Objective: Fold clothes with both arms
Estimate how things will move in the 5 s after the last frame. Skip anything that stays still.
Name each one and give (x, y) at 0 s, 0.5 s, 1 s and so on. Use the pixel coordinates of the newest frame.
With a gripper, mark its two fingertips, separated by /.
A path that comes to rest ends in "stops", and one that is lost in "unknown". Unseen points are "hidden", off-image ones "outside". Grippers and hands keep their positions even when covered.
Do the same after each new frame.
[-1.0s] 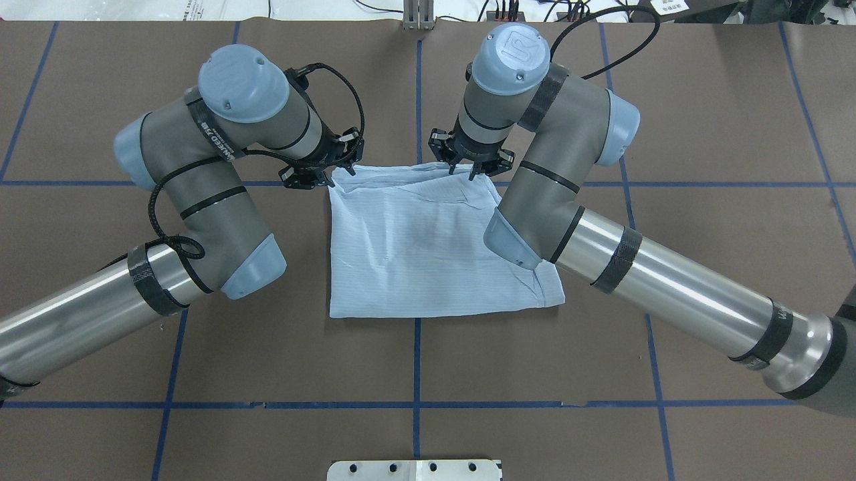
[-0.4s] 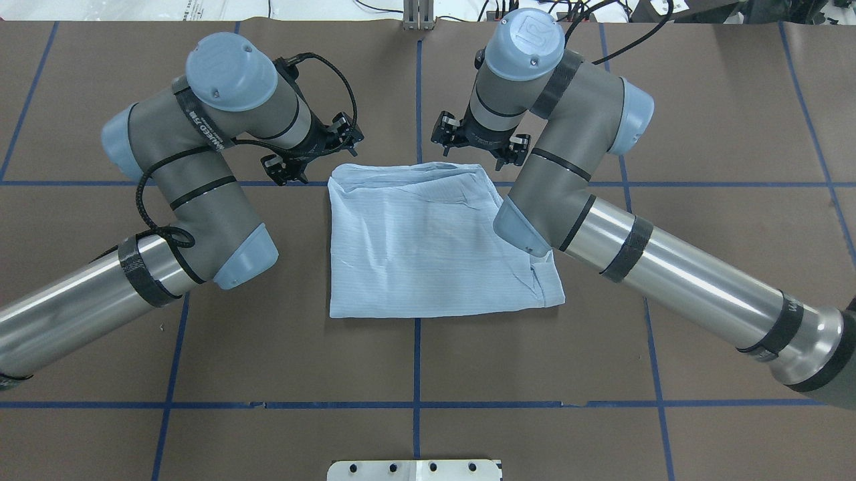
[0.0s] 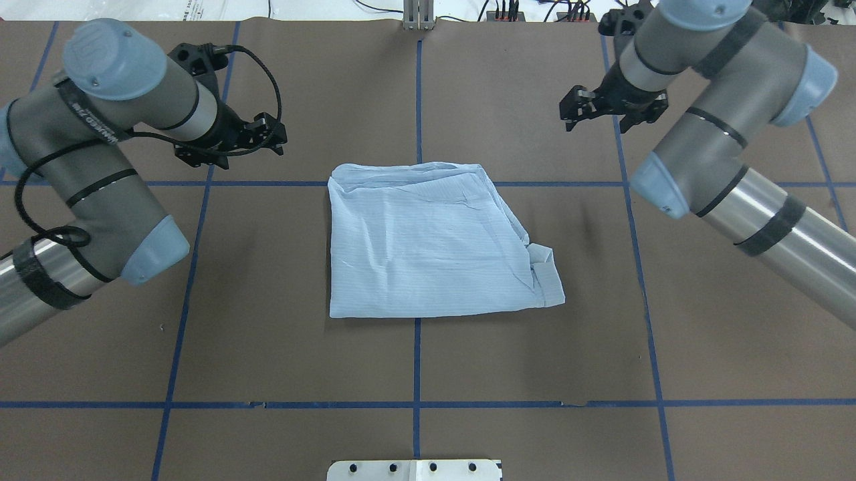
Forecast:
robot's left gripper: (229, 164)/(279, 151) (108, 161)/(162, 162) outside outside outside outside outside outside outside outside outside
robot's right gripper: (569, 128)/(618, 130) (690, 136)/(738, 126) (773, 145)/(820, 131) (816, 179)/outside outside outside outside outside stops

